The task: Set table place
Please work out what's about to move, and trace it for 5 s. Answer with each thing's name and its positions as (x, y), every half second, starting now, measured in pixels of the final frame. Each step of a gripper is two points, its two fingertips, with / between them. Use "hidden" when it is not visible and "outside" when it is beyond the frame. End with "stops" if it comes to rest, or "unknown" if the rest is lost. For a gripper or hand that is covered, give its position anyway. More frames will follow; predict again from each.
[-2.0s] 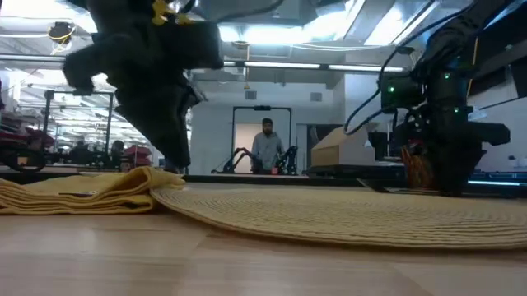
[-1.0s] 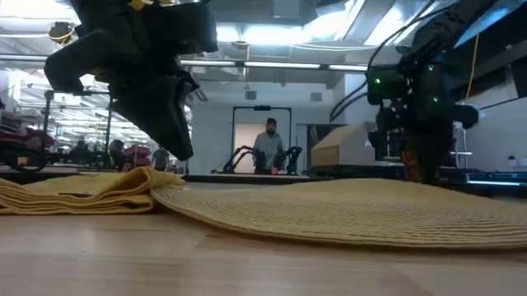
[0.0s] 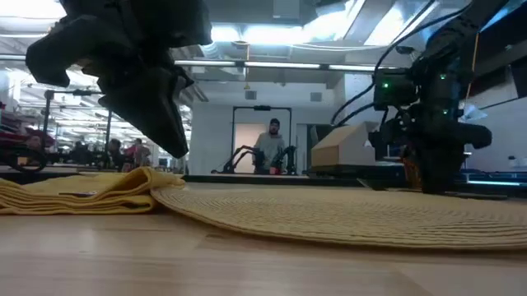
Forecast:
metal table knife: (446, 194) (437, 193) (430, 192) (430, 192) (433, 193) (416, 192) (414, 192) (412, 192) (407, 192) (400, 192) (395, 192)
left gripper: (179, 157)/(185, 154) (182, 157)/(188, 154) (185, 154)/(190, 150) (194, 152)/(200, 149) (199, 151)/(204, 148) (209, 152)/(214, 150) (220, 151)/(224, 149) (231, 151)/(235, 149) (236, 150)/(239, 149) stops
right gripper: (436, 193)/(427, 192) (420, 190)/(414, 189) (411, 187)/(406, 186) (409, 189)/(403, 187) (394, 192)/(388, 190) (377, 188)/(372, 187) (385, 190)/(379, 188) (392, 191)/(387, 189) (392, 191)/(387, 189) (387, 190)/(382, 189) (378, 181)/(373, 179)

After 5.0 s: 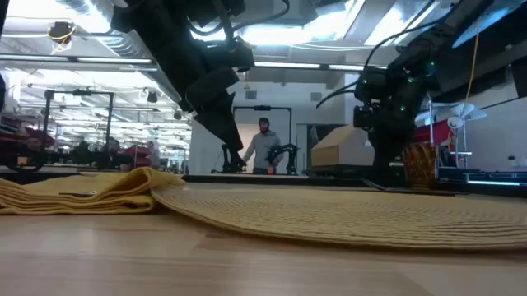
metal table knife: (395, 192) (395, 192) (394, 192) (389, 191) (381, 190) (373, 190) (366, 191) stops
left gripper: (238, 150)/(241, 149) (248, 149)/(251, 147) (255, 148)/(258, 146) (252, 153)/(256, 151) (247, 164)/(250, 162) (249, 163)/(252, 161) (253, 156)/(257, 154) (256, 159)/(259, 157) (269, 159)/(272, 156) (270, 165)/(274, 163) (273, 180)/(278, 178)
right gripper: (378, 181)/(373, 179) (406, 189)/(399, 187) (419, 193)/(411, 191) (406, 192)/(399, 190) (392, 190)/(385, 189) (379, 190)/(374, 189) (368, 187)/(363, 185) (361, 183)/(356, 181) (341, 178)/(337, 176) (333, 189)/(329, 187) (333, 189)/(329, 187)

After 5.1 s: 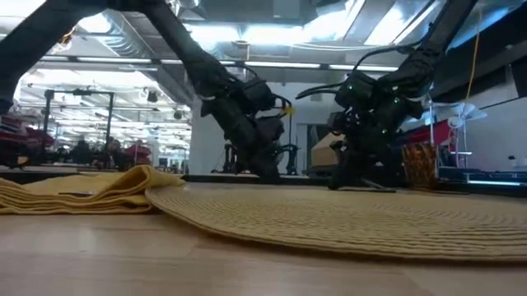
left gripper: (274, 183)/(279, 181) (278, 161)/(282, 157) (291, 174)/(296, 173) (299, 178)/(304, 176) (298, 179)/(303, 177) (295, 168)/(300, 166) (289, 163)/(294, 160) (281, 168)/(286, 166) (279, 172)/(284, 170) stops
right gripper: (333, 189)/(329, 187) (335, 189)/(331, 187) (338, 189)/(333, 187) (340, 190)/(334, 188) (347, 187)/(339, 185) (347, 186)/(339, 184) (345, 182)/(338, 181) (343, 181)/(336, 180) (341, 190)/(332, 189) (335, 188)/(329, 187) (346, 184)/(340, 182)

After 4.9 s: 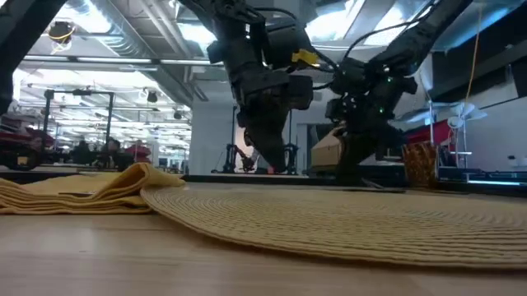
metal table knife: (372, 192) (372, 192) (372, 192) (375, 192) (377, 192) (377, 192) (366, 190) (352, 188) (353, 183) (365, 166) (390, 146)
left gripper: (279, 173)/(284, 171) (277, 173)/(281, 171) (277, 173)/(282, 172) (276, 173)/(281, 172) (272, 175)/(277, 174) (270, 176)/(275, 174) (270, 176)/(275, 174) (271, 176)/(276, 174) (276, 162)/(281, 160) (291, 116)/(296, 113) (303, 95)/(309, 92)
right gripper: (343, 183)/(338, 181) (354, 188)/(348, 187) (346, 191)/(339, 189) (348, 190)/(341, 188) (379, 180)/(373, 178) (404, 185)/(397, 183) (412, 192)/(403, 190) (408, 193)/(401, 191) (409, 190)/(403, 189) (434, 176)/(427, 174) (469, 164)/(461, 162)

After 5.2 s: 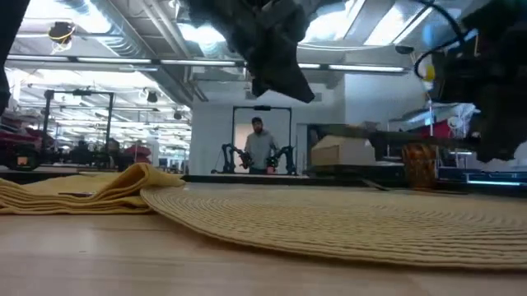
metal table knife: (407, 137) (431, 132) (409, 122) (405, 98) (408, 117) (413, 166) (417, 206) stops
left gripper: (307, 102)/(313, 99) (321, 92)/(327, 88) (329, 86)/(333, 81) (336, 70)/(341, 64) (339, 53)/(345, 46) (338, 36)/(345, 29) (330, 33)/(337, 26) (292, 86)/(299, 80) (267, 128)/(273, 124) (243, 170)/(249, 167) (235, 184)/(241, 181)
right gripper: (489, 161)/(480, 159) (503, 148)/(494, 141) (464, 145)/(457, 132) (448, 125)/(442, 109) (456, 131)/(447, 112) (461, 153)/(449, 131) (454, 172)/(440, 150) (392, 179)/(385, 170) (359, 182)/(354, 177) (346, 184)/(340, 180) (348, 189)/(342, 186)

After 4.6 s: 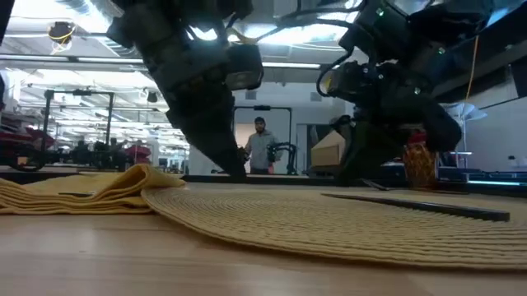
metal table knife: (417, 206) (422, 206) (426, 206) (432, 206) (433, 206) (434, 206) (438, 206) stops
left gripper: (239, 178)/(245, 175) (234, 186)/(240, 183) (229, 193)/(235, 190) stops
right gripper: (343, 184)/(338, 181) (349, 190)/(343, 187) (354, 197)/(348, 193) (368, 190)/(362, 186) (384, 192)/(378, 188) (396, 197)/(389, 194) (400, 198)/(393, 195) (404, 180)/(398, 177) (406, 156)/(401, 153) (408, 171)/(403, 169) (407, 188)/(402, 186)

